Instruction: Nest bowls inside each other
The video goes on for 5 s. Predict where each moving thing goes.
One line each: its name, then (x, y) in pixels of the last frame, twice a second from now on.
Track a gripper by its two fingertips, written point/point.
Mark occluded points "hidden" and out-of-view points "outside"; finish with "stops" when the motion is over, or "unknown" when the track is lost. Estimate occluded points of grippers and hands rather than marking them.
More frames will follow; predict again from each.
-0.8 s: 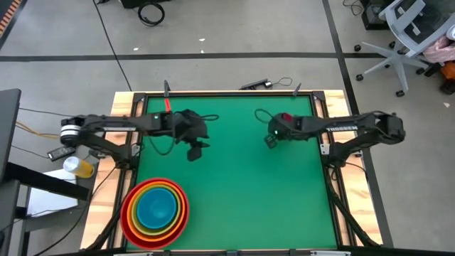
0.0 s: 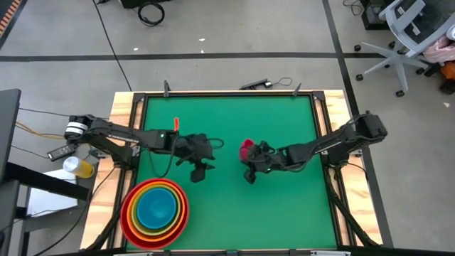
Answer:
small pink bowl: (247, 150) (206, 162) (185, 186) (172, 202) (170, 199) (167, 199) (161, 203) (155, 207) stops
robot's left gripper: (216, 159)/(215, 167) (180, 163)/(182, 171) (152, 158)/(155, 165) (152, 159)/(156, 166) (153, 157)/(157, 164) (156, 155)/(161, 161) (156, 156)/(161, 162) (172, 154)/(176, 161) (207, 162)/(208, 171) (191, 142)/(191, 145) (172, 138)/(172, 138)
robot's right gripper: (243, 162)/(243, 161) (205, 176)/(205, 175) (181, 197)/(181, 196) (178, 221)/(178, 220) (177, 211)/(176, 210) (176, 212)/(173, 207) (174, 194)/(171, 182) (192, 178)/(190, 168) (236, 164)/(235, 159) (259, 145)/(259, 145) (266, 143)/(266, 143)

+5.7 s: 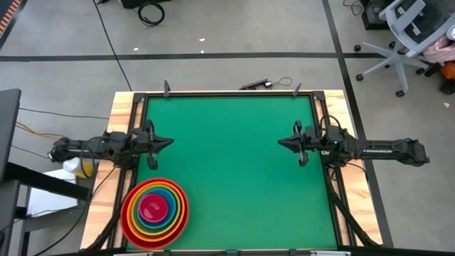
robot's left gripper: (174, 141)/(174, 141) (176, 144)/(176, 144) (177, 146)/(177, 146) (177, 151)/(177, 151) stops

